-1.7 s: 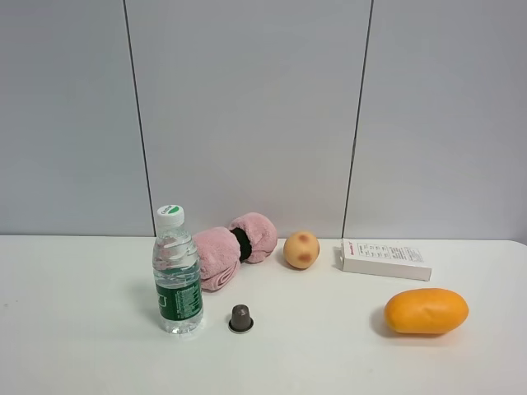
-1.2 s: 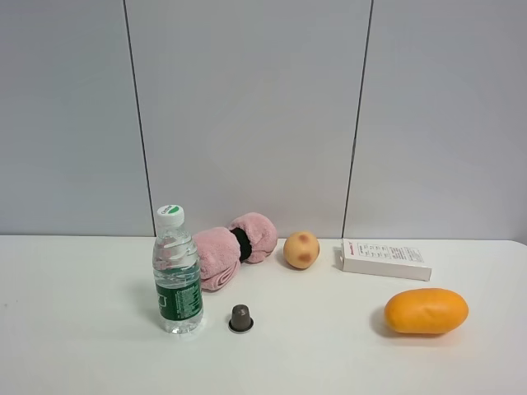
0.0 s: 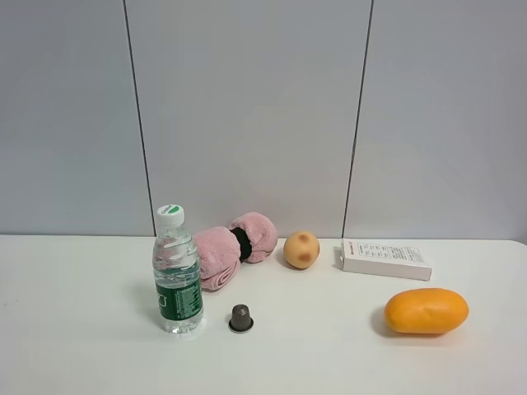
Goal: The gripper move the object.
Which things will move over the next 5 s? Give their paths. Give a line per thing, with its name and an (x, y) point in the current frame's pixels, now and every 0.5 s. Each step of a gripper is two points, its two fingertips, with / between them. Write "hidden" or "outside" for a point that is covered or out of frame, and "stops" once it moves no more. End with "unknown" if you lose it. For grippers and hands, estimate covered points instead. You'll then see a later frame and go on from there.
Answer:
rolled pink towel with black band: (233, 250) (233, 250) (233, 250) (233, 250) (233, 250) (233, 250) (232, 249) (225, 223) (249, 145) (311, 152) (333, 208)
black two-finger gripper: outside outside outside (221, 199)/(265, 219) (221, 233)/(262, 251) (216, 242)/(247, 258) (223, 253)/(240, 266) (211, 227)/(227, 240) (232, 146)/(269, 154) (283, 149)/(330, 140) (301, 205)/(348, 191)

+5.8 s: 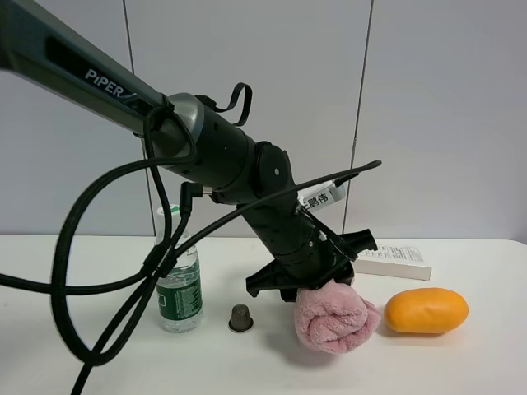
rolled pink towel with black band: (334, 309) (334, 311) (333, 314) (346, 314) stops
black two-finger gripper: (306, 308)/(348, 295) (305, 310)/(348, 297) (305, 312)/(348, 300) (301, 313)/(367, 290) (306, 269)/(376, 243) (217, 201)/(285, 188) (128, 133)/(194, 132) (35, 87)/(87, 93) outside outside outside

